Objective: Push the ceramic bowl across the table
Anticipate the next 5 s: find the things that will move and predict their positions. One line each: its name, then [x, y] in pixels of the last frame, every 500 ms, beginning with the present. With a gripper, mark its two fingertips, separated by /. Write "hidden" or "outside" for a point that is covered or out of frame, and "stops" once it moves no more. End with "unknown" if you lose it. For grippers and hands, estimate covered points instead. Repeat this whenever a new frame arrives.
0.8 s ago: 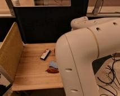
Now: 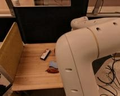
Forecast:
robot's right gripper: [69, 38]/[80, 35] [69, 38]/[80, 35] [70, 38]/[78, 36] [73, 37]/[75, 36] [75, 39]/[75, 39] [75, 41]/[76, 40] [76, 45]/[77, 44] [78, 50]/[79, 50] [75, 48]/[75, 47] [75, 48]/[75, 47] [74, 50]/[74, 50]

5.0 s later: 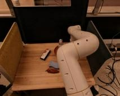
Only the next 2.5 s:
brown ceramic bowl: [62, 52] [62, 52] [60, 52] [58, 52] [56, 51] [54, 51]
small clear bottle: [61, 46] [61, 46] [59, 46] [57, 46] [55, 46] [53, 45]
robot's right gripper: [74, 50]/[74, 50] [74, 52]/[74, 52] [71, 53]/[72, 52] [69, 53]/[69, 53] [66, 53]/[67, 53] [63, 53]/[64, 53]

